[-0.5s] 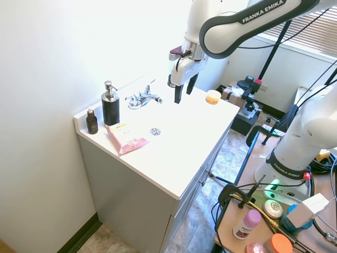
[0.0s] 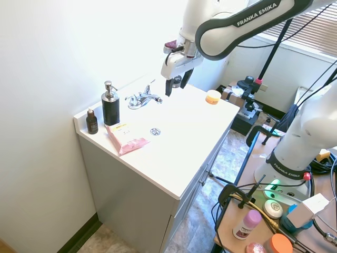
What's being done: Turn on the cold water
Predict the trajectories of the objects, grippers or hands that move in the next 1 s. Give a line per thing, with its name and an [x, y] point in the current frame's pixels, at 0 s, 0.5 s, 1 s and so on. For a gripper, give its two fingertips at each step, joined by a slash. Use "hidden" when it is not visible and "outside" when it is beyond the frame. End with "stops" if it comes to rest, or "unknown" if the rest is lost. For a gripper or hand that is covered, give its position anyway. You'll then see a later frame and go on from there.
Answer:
robot gripper: [168, 95]/[182, 88] [150, 80]/[167, 75] [151, 81]/[167, 76]

